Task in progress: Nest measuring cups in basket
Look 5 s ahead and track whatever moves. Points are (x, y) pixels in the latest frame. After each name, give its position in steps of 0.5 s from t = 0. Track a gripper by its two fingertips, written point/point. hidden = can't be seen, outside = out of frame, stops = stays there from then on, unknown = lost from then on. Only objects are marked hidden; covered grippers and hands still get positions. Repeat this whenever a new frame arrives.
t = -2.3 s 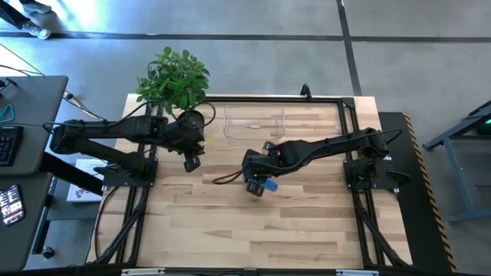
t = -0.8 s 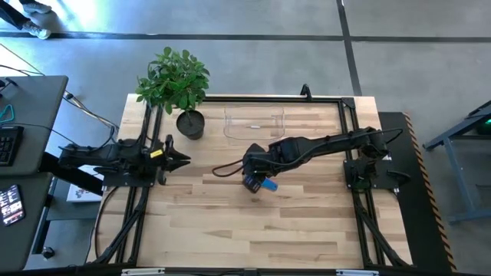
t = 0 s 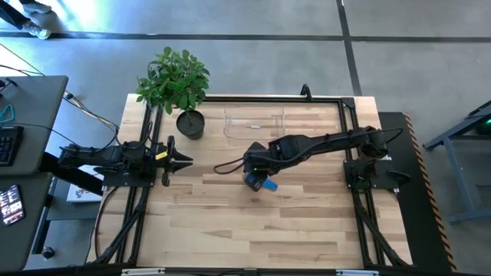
robot's right gripper: (256, 173)/(260, 168) (260, 171)/(263, 165) (269, 176)/(271, 170) (265, 187)/(268, 175) (262, 190)/(266, 175) (262, 190)/(267, 175) (263, 189)/(266, 181) stops

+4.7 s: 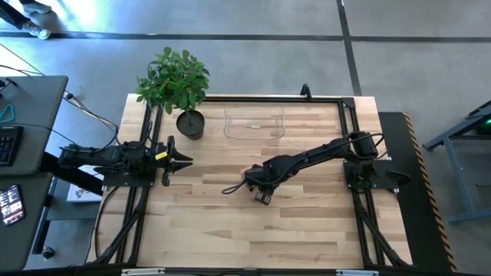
nested blue and peach measuring cups: (259, 179) (256, 176) (253, 172) (251, 153) (253, 127) (254, 119) (254, 124) stops
robot's right gripper: (265, 188)/(268, 182) (263, 185)/(266, 179) (261, 181)/(263, 175) (258, 165)/(260, 159) (260, 134)/(263, 129) (260, 125)/(262, 120) (259, 134)/(261, 130) (262, 134)/(265, 128) (261, 135)/(266, 127) (260, 127)/(266, 119) (262, 128)/(267, 118)

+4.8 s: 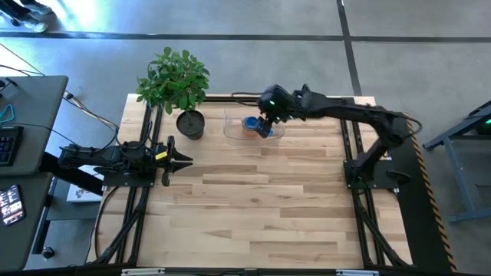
robot's right gripper: (256, 122)/(262, 113) (281, 132)/(287, 122) (300, 146)/(302, 135) (308, 154)/(308, 143) stops

